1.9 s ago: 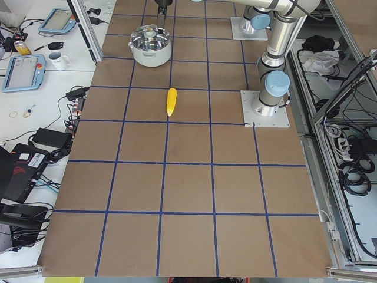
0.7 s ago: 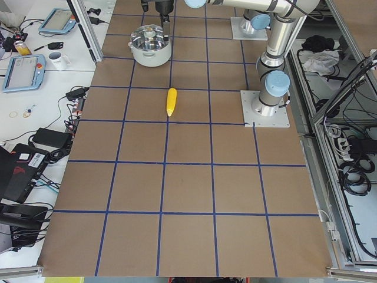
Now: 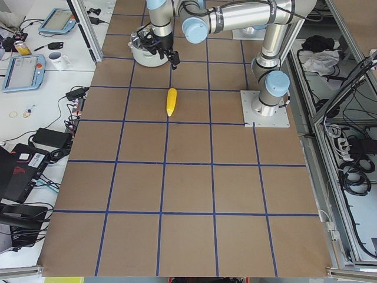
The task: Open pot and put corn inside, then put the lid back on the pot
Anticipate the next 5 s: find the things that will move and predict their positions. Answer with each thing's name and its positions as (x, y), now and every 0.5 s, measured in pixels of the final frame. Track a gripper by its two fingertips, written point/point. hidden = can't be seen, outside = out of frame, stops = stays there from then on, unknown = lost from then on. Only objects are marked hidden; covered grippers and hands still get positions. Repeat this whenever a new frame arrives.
glass pot lid: (150, 37) (150, 37) (150, 37) (150, 37) (150, 37) (150, 37) (150, 37) (150, 37) (156, 28) (165, 16) (173, 3)
robot's left gripper: (174, 69)/(163, 60) (171, 81)/(156, 75) (172, 84)/(156, 81) (174, 88)/(158, 87) (176, 90)/(160, 89) (177, 93)/(161, 93) (180, 94)/(164, 94) (182, 95)/(167, 96) (179, 97)/(165, 99) (179, 99)/(164, 100) (179, 101)/(164, 102)
robot's right gripper: outside outside (149, 18)/(152, 10) (148, 32)/(151, 23) (147, 35)/(150, 26) (146, 35)/(149, 27) (147, 35)/(149, 29) (147, 35)/(148, 30) (146, 28)/(147, 24) (156, 4)/outside outside

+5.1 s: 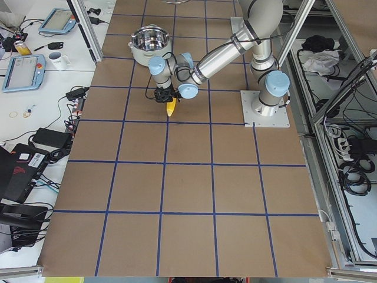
yellow corn cob: (171, 101) (170, 100) (169, 98) (167, 95) (147, 68) (140, 51) (142, 39) (145, 36) (147, 37) stops
robot's left gripper: (179, 101)/(164, 102) (179, 101)/(165, 102) (175, 102)/(168, 103) (170, 96)/(165, 96) (148, 69)/(142, 68) (141, 47)/(136, 45) (144, 39)/(139, 37) (148, 38)/(143, 37) (150, 40)/(145, 38) stops

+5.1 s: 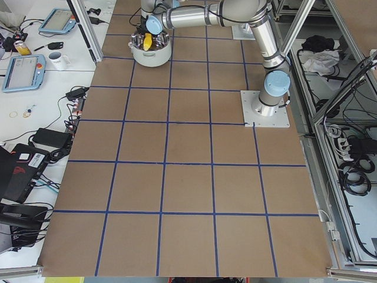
yellow corn cob: (148, 38) (149, 42) (149, 44) stops
glass pot lid: hidden hidden hidden hidden hidden hidden (156, 24) (154, 28) (151, 33) stops
robot's left gripper: (151, 41)/(145, 40) (152, 41)/(143, 39) (153, 38)/(140, 36) (151, 30)/(137, 25) (142, 41)/(125, 35) (150, 44)/(133, 37) (171, 38)/(157, 29) (177, 36)/(166, 26) (172, 37)/(168, 25) (170, 37)/(169, 25) (169, 39)/(168, 27)
robot's right gripper: outside outside outside outside outside outside (155, 14)/(155, 9) (152, 27)/(152, 22) (149, 30)/(150, 25) stops

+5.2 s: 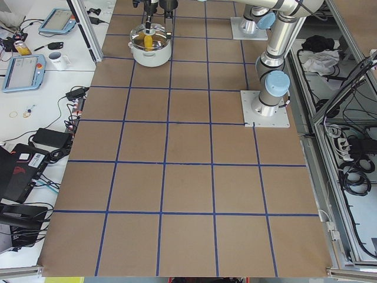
robot's right gripper: (147, 32)/(148, 28) (147, 34)/(148, 29) (147, 34)/(148, 29) (147, 34)/(148, 30) (147, 35)/(148, 30) (147, 35)/(148, 30) (146, 37)/(148, 29) (147, 31)/(149, 22) (164, 11)/(166, 2) outside outside

